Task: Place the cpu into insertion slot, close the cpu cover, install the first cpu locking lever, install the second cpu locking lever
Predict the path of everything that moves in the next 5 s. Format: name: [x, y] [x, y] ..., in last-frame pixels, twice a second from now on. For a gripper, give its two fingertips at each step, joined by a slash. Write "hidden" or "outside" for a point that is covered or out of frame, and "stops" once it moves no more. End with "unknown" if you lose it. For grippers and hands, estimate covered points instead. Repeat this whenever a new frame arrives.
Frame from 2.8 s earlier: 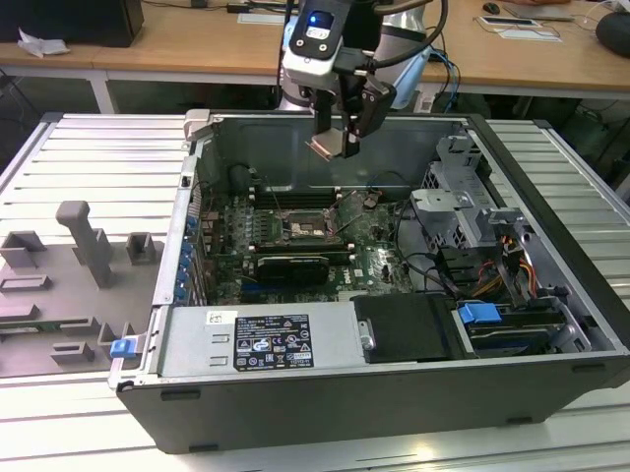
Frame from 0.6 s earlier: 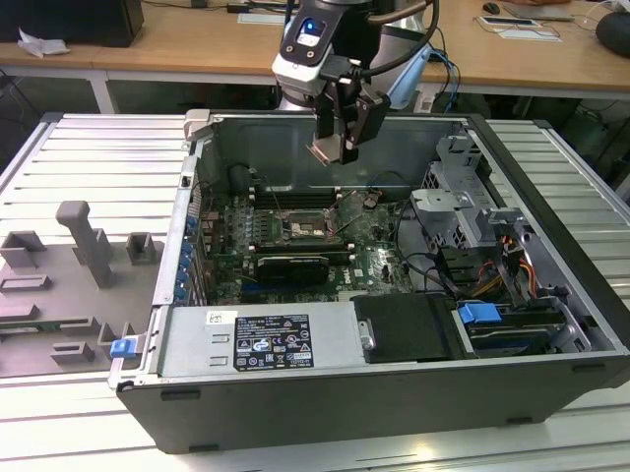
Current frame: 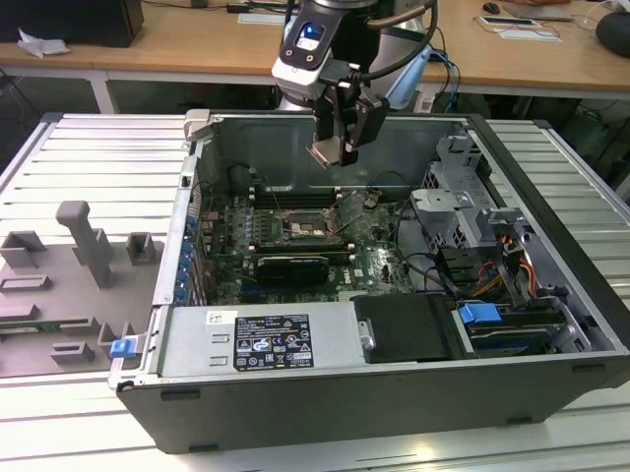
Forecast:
silver square CPU: [329, 151] [328, 153] [328, 154] [328, 155] [327, 158] [327, 161] [327, 162] [326, 164] [326, 166] stops
gripper: [346, 167]/[326, 147] [345, 168]/[326, 148] [345, 169]/[326, 150] [345, 170]/[326, 151] [344, 173]/[326, 153] [343, 176]/[326, 156] [343, 178]/[326, 158] [342, 180]/[326, 159] [342, 182]/[326, 161] stops

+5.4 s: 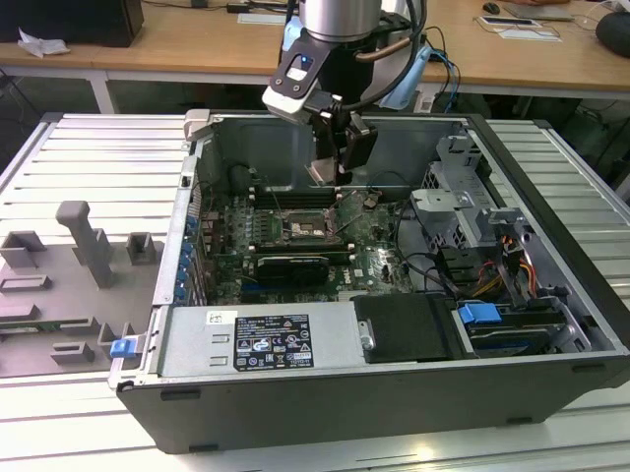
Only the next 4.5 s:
silver square CPU: [325, 170] [325, 172] [325, 173] [325, 175] [324, 176] [324, 178] [324, 179] [323, 182] [322, 186] [322, 188]
gripper: [341, 186]/[326, 165] [341, 187]/[325, 167] [340, 189]/[325, 168] [340, 190]/[325, 170] [340, 191]/[325, 171] [340, 193]/[325, 172] [340, 194]/[325, 173] [338, 198]/[325, 177] [338, 201]/[325, 179] [336, 204]/[326, 182]

